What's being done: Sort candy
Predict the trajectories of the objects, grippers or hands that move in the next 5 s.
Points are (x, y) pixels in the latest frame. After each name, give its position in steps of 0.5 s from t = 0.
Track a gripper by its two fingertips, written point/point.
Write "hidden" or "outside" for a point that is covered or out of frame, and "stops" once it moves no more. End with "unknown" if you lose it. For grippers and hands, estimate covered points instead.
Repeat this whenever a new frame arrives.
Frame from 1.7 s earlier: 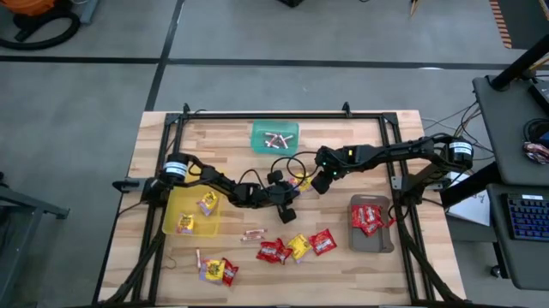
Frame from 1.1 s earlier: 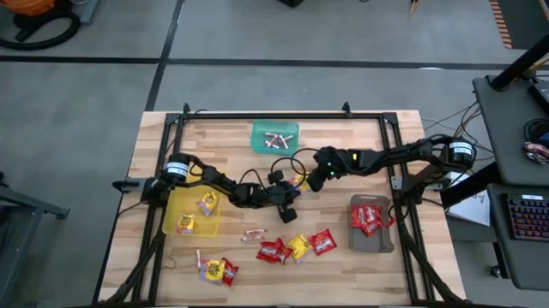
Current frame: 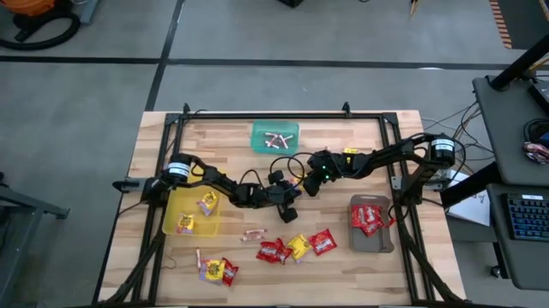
yellow candy packet: (299, 184) (299, 184) (299, 183) (299, 180) (297, 179) (294, 179) (291, 178) (287, 176) (285, 178) (282, 179) (238, 183)
robot's left gripper: (299, 193)/(299, 193) (299, 193)/(299, 193) (301, 193)/(301, 193) (299, 190)/(299, 190) (300, 194)/(300, 194) (281, 191)/(281, 191) (277, 181)/(278, 186) (276, 179)/(279, 191) (283, 178)/(285, 184) (282, 182)/(282, 182) (243, 188)/(243, 188)
robot's right gripper: (303, 181)/(305, 177) (303, 181)/(303, 181) (301, 177)/(301, 177) (302, 174)/(302, 174) (299, 171)/(299, 171) (297, 177)/(297, 177) (295, 170)/(295, 170) (291, 169)/(291, 168) (287, 172)/(287, 172) (287, 175)/(288, 170) (287, 176)/(289, 167)

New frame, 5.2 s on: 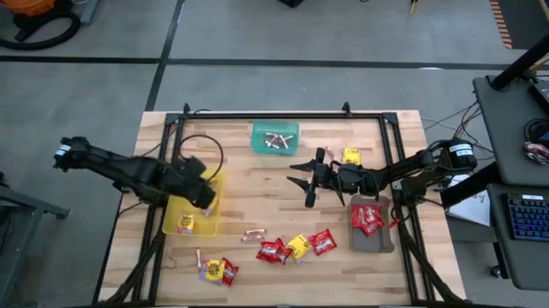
yellow candy packet: (212, 184) hidden hidden (194, 192) hidden hidden hidden hidden hidden hidden hidden
small pink candy roll: (331, 155) (331, 155) (331, 155) (331, 155) hidden hidden (333, 157) (334, 157) hidden (287, 136) (280, 139)
robot's left gripper: (211, 183)/(211, 183) (193, 191)/(193, 191) (187, 185)/(188, 186) (208, 184)/(210, 185) (236, 190)/(237, 191) (238, 187)/(238, 188) (238, 187)/(238, 187) (237, 184)/(238, 185) (239, 184)/(240, 185) (245, 186)/(246, 187) (245, 182)/(246, 183)
robot's right gripper: (287, 176)/(289, 167) (287, 177)/(289, 167) (287, 177)/(289, 167) (286, 175)/(289, 166) (302, 163)/(307, 156) (320, 145)/(326, 141) (325, 152)/(331, 148) (327, 155)/(328, 153) (327, 147)/(327, 147) (290, 123)/(290, 123) (281, 128)/(282, 127)

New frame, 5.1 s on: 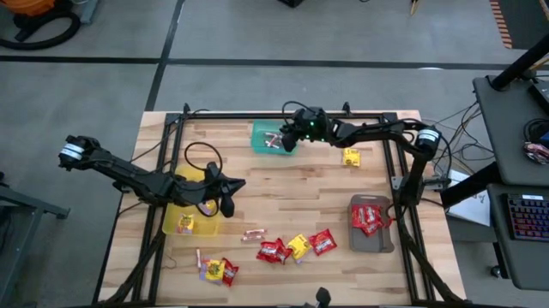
robot's left gripper: (245, 181)/(245, 182) (247, 183)/(248, 184) (256, 187)/(256, 188) (258, 189)/(258, 190) (258, 191)/(259, 192) (255, 225)/(255, 226) (241, 252)/(241, 252) (230, 261)/(229, 264) (233, 263)/(232, 270) stops
robot's right gripper: (280, 128)/(282, 126) (275, 128)/(279, 123) (275, 143)/(277, 136) (277, 159)/(278, 152) (284, 166)/(285, 159) (296, 185)/(296, 178) (303, 189)/(303, 183) stops

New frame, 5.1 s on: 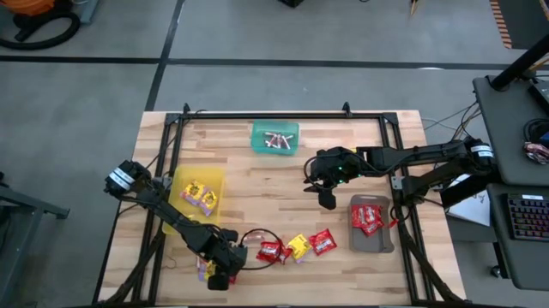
red candy packet: (229, 274) (237, 257) (247, 212) (246, 204) (247, 204) (249, 202) (290, 197) hidden (360, 219) stops
robot's left gripper: (232, 267)/(232, 267) (239, 252)/(239, 252) (248, 208)/(248, 208) (249, 202)/(249, 202) (250, 202)/(250, 202) (247, 201)/(247, 202) (236, 200)/(236, 202) (236, 210)/(236, 212) (245, 220)/(245, 222) (249, 218)/(249, 221) (249, 217)/(249, 220)
robot's right gripper: (304, 190)/(304, 184) (303, 191)/(303, 185) (275, 195)/(275, 189) (258, 206)/(258, 196) (250, 207)/(249, 199) (252, 202)/(252, 202) (283, 197)/(283, 196) (358, 208)/(358, 207) (378, 225)/(378, 224) (369, 224)/(370, 219) (358, 209)/(359, 201)

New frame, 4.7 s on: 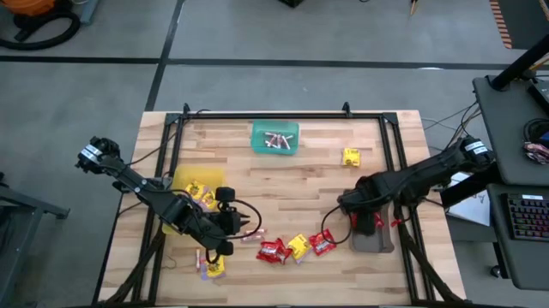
yellow candy packet: (351, 157) (351, 157) (351, 157) (351, 157) hidden hidden (351, 157) (351, 158) (351, 158) (323, 166) (299, 190)
robot's left gripper: (249, 217)/(249, 220) (249, 217)/(249, 220) (249, 217)/(249, 220) (250, 211)/(250, 213) (249, 211)/(249, 213) (248, 206)/(248, 208) (246, 201)/(247, 204) (247, 202)/(247, 204) (250, 200)/(251, 202) (257, 215)/(258, 217) (261, 198)/(261, 201)
robot's right gripper: (364, 217)/(365, 210) (349, 203)/(350, 195) (321, 203)/(321, 195) (302, 188)/(304, 180) (314, 161)/(318, 157) (339, 150)/(347, 147) (341, 155)/(350, 152) (342, 158)/(350, 155) (345, 157)/(347, 156) (323, 166)/(323, 166) (301, 190)/(301, 190)

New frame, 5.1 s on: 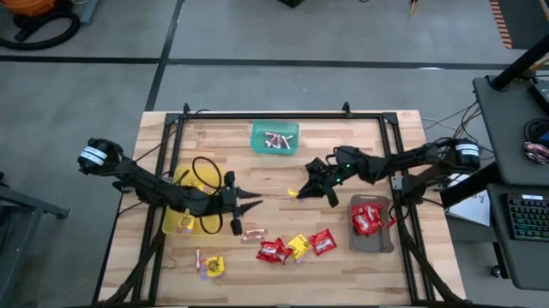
yellow candy packet: (295, 195) (284, 201) (273, 206) (267, 203) hidden hidden hidden (203, 196) stops
robot's left gripper: (262, 197)/(262, 201) (274, 200)/(275, 211) (274, 206)/(274, 206) (265, 204)/(265, 204) (216, 193)/(216, 193) (188, 225)/(188, 225) (189, 218)/(190, 219) (190, 206)/(192, 213) (227, 202)/(228, 209) (245, 212)/(245, 219) (246, 212)/(245, 219)
robot's right gripper: (297, 195)/(297, 195) (282, 206)/(282, 206) (279, 205)/(278, 205) (277, 197)/(275, 194) (276, 191)/(274, 186) (277, 193)/(274, 188) (277, 193)/(275, 188) (276, 194)/(275, 189) (289, 197)/(291, 190) (319, 226)/(318, 218) (326, 239)/(325, 233)

